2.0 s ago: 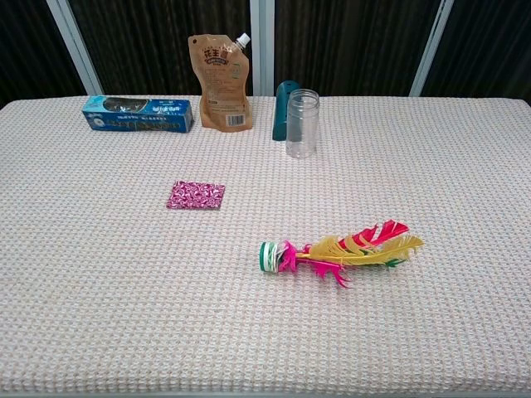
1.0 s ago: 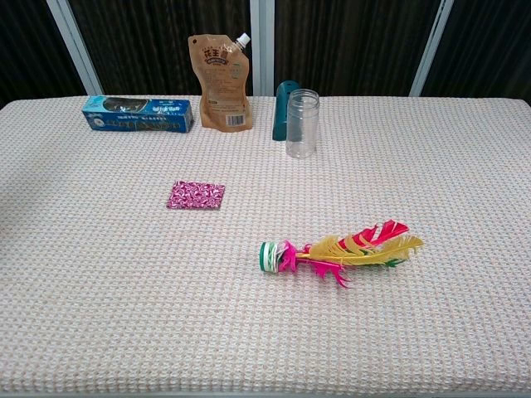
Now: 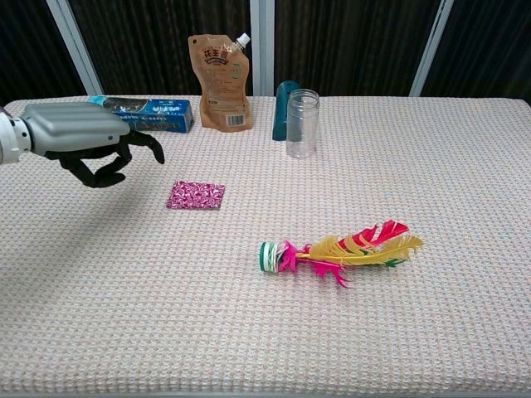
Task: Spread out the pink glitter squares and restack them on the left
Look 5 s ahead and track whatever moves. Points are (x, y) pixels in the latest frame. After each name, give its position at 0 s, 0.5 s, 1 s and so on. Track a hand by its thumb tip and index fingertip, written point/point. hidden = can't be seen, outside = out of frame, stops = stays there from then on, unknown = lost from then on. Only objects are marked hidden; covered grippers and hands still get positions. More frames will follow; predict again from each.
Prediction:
pink patterned square card: (196, 196) (196, 196) (198, 197) (156, 199) (136, 201) stops
pink patterned square card: (196, 197) (196, 197) (196, 197) (194, 197) (194, 197) (194, 197) (188, 198) (190, 210) (194, 227) (188, 235) (188, 235)
robot hand: (124, 177)/(162, 162) (158, 194)/(195, 179) (168, 206)/(204, 194) (123, 206)/(161, 195) (103, 187)/(144, 172) (144, 196)/(183, 183) (156, 201)/(192, 190) (156, 214)/(194, 204) (159, 217)/(198, 205) (157, 197)/(195, 177) (162, 206)/(194, 172)

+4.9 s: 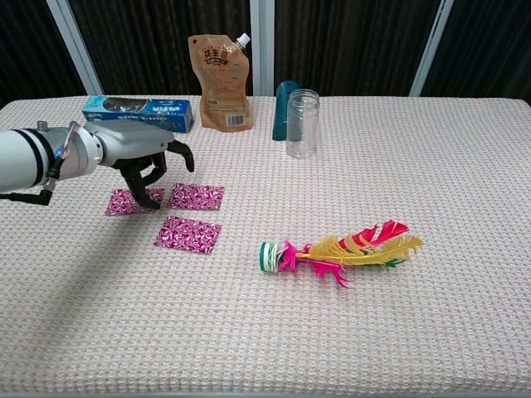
pink patterned square card: (196, 197) (196, 197) (197, 197) (197, 195) (182, 190) (132, 191) (127, 196) (132, 198) stops
robot hand: (158, 206)/(192, 171) (175, 206)/(202, 175) (181, 210)/(205, 181) (182, 209)/(204, 181) (167, 202)/(188, 175) (116, 204)/(137, 176) (112, 211)/(130, 182) (119, 211)/(136, 185) (119, 214)/(139, 185) (146, 221)/(176, 187) (164, 241)/(197, 206)

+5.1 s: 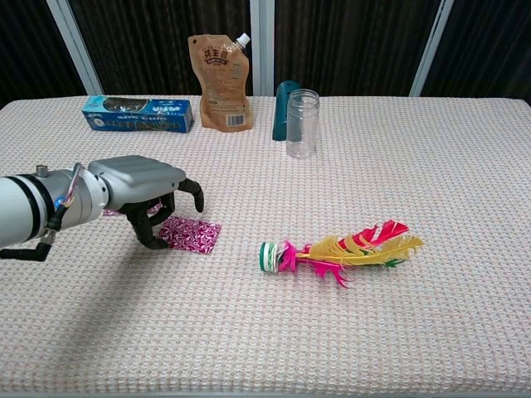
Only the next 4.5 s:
pink patterned square card: (188, 235) (188, 235) (183, 231) (155, 213) (121, 197) (127, 196) (130, 197) stops
robot hand: (168, 245)/(200, 211) (168, 252)/(200, 217) (167, 246)/(192, 215) (139, 226)/(160, 197) (107, 210)/(125, 183) (114, 210)/(129, 183) (117, 211)/(134, 184) (119, 213)/(136, 187) (84, 167)/(102, 130) outside

